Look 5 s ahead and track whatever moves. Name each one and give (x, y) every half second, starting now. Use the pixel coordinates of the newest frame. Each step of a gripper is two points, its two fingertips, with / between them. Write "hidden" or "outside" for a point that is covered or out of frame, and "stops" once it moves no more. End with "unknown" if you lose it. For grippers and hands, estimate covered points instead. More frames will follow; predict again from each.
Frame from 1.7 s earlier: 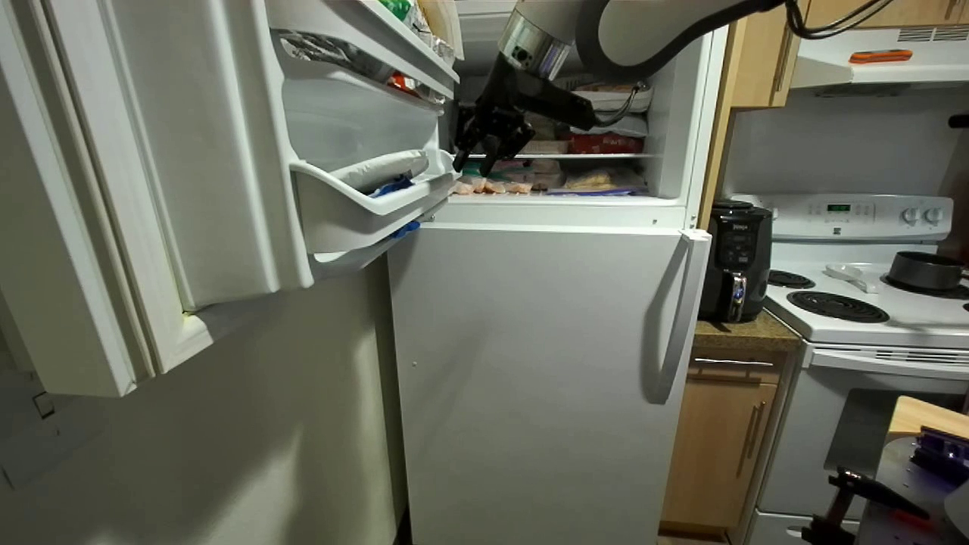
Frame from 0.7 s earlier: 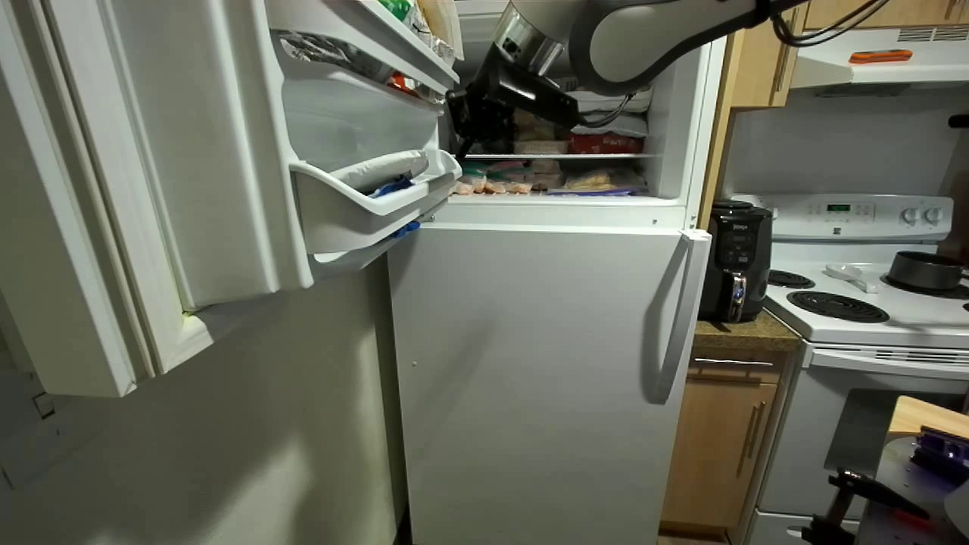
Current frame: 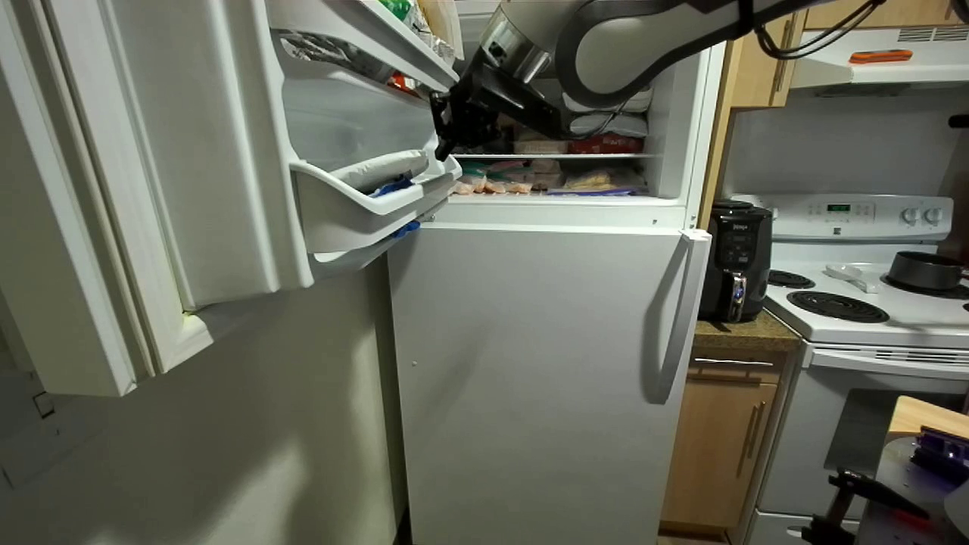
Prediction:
white freezer door: (220, 159) (220, 159) (220, 159) (220, 159) (234, 160) (260, 163) (279, 163) (282, 163) (289, 163) (301, 163) (313, 163)
gripper: (439, 157)/(438, 157) (425, 161)/(424, 161) (423, 180)/(422, 180) (421, 181)/(420, 181) (430, 183)/(430, 182) (446, 184)/(445, 184) (452, 184)/(451, 184) (453, 184)/(452, 184) (460, 178)/(460, 178) (470, 176)/(469, 176) (470, 175)/(470, 175)

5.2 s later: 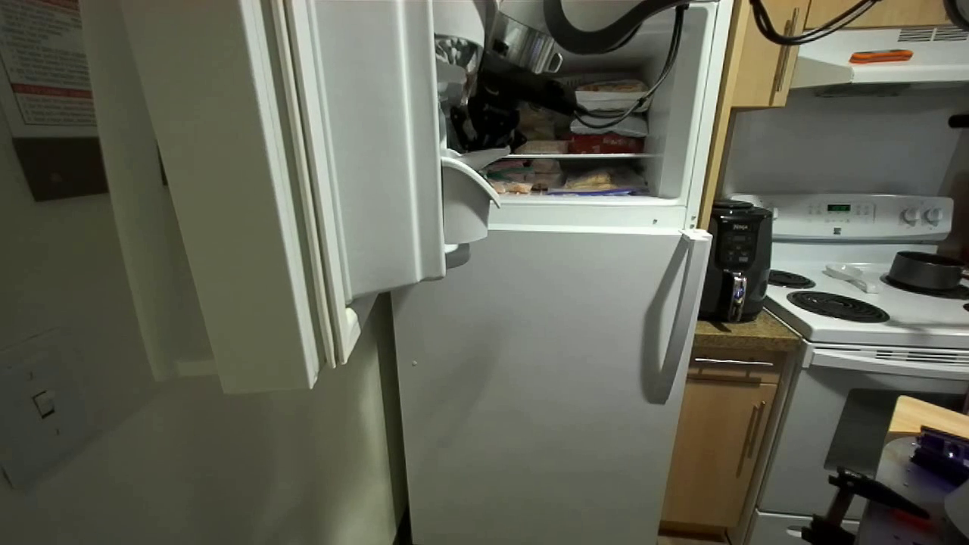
white freezer door: (318, 163) (359, 163) (400, 163) (436, 163) stops
gripper: (472, 175)/(471, 175) (481, 175)/(480, 174) (492, 173)/(492, 173) (501, 170)/(501, 170) (528, 145)/(528, 144) (540, 139)/(540, 138) (560, 134)/(560, 133) (567, 154)/(566, 154) (566, 168)/(566, 168) (582, 178)/(581, 178) (606, 180)/(606, 180)

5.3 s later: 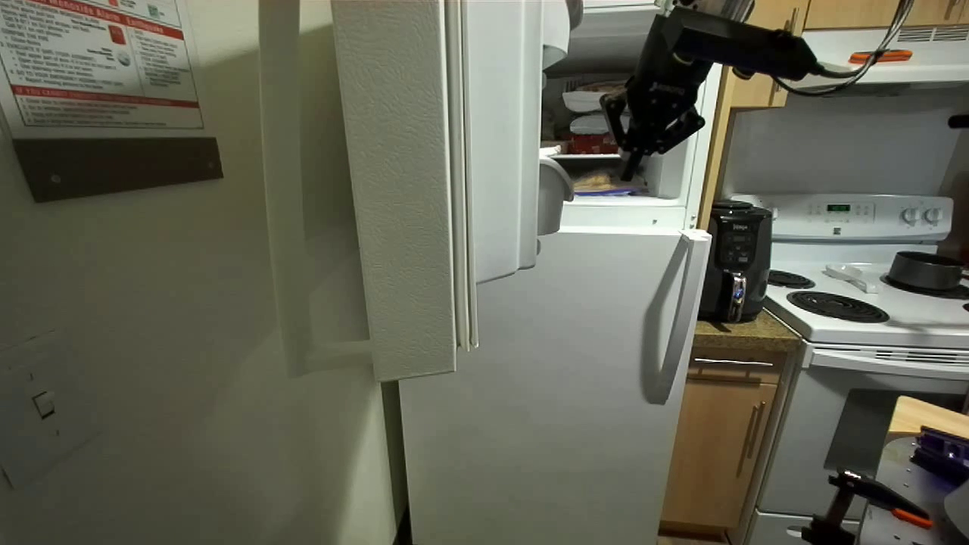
gripper: (624, 177)/(623, 177) (635, 171)/(635, 171) (634, 175)/(633, 175) (636, 176)/(635, 176) (661, 176)/(661, 176) (678, 174)/(677, 174) (676, 157)/(675, 157) (666, 140)/(665, 139) (664, 140)/(654, 131) (664, 140)/(654, 131) (672, 150)/(643, 127)

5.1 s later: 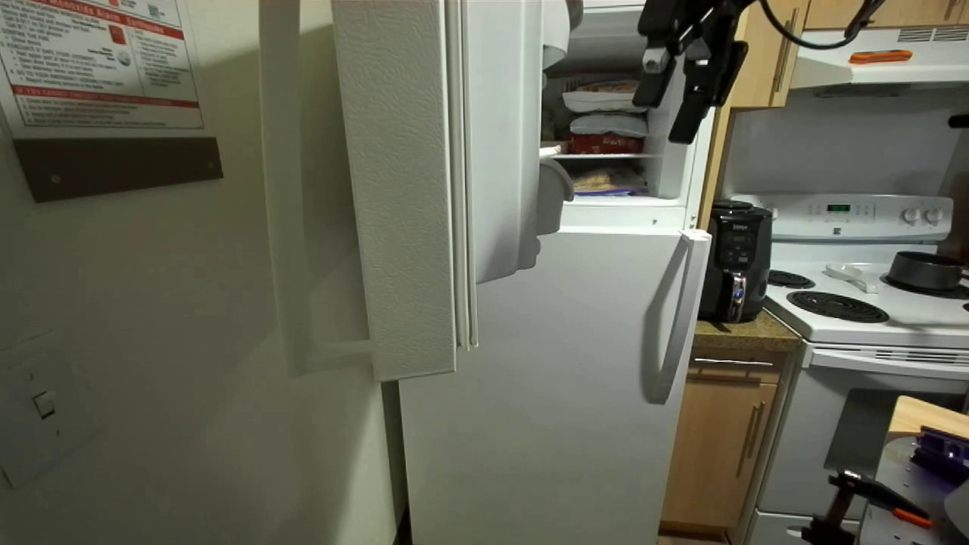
gripper: (679, 142)/(646, 110) (719, 62)/outside (728, 8)/outside outside outside outside outside outside outside stops

